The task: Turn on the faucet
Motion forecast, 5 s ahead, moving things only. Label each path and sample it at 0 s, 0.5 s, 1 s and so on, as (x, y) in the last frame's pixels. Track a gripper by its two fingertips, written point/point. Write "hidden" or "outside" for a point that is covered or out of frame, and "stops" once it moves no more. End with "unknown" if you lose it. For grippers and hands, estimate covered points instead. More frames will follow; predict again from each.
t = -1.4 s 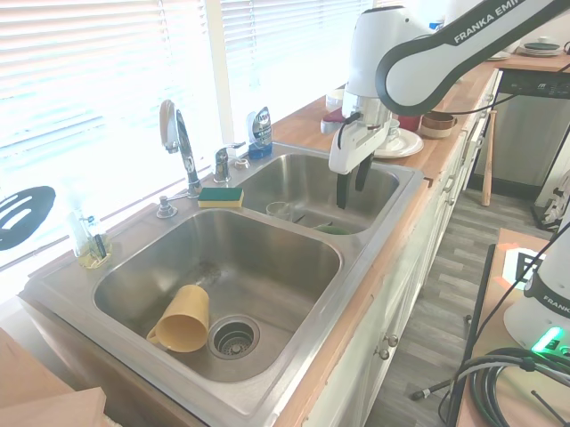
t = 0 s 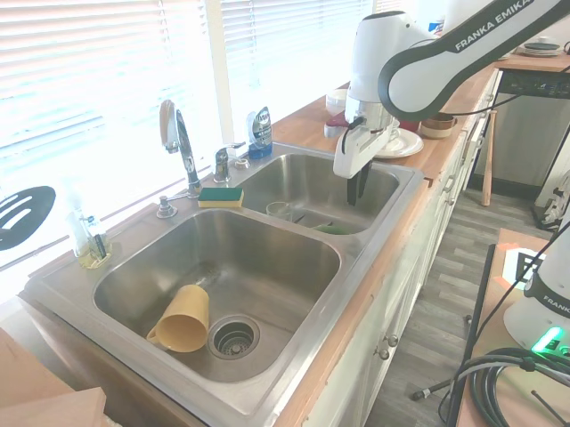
gripper: (361, 196)/(354, 206) (347, 196)/(345, 197) (291, 182)/(291, 182) (257, 173)/(257, 173) (247, 167)/(247, 167) (237, 159)/(237, 159) (236, 145)/(236, 145) (237, 141)/(237, 141) (264, 172)/(264, 172) (310, 193)/(310, 193) (363, 202)/(363, 202)

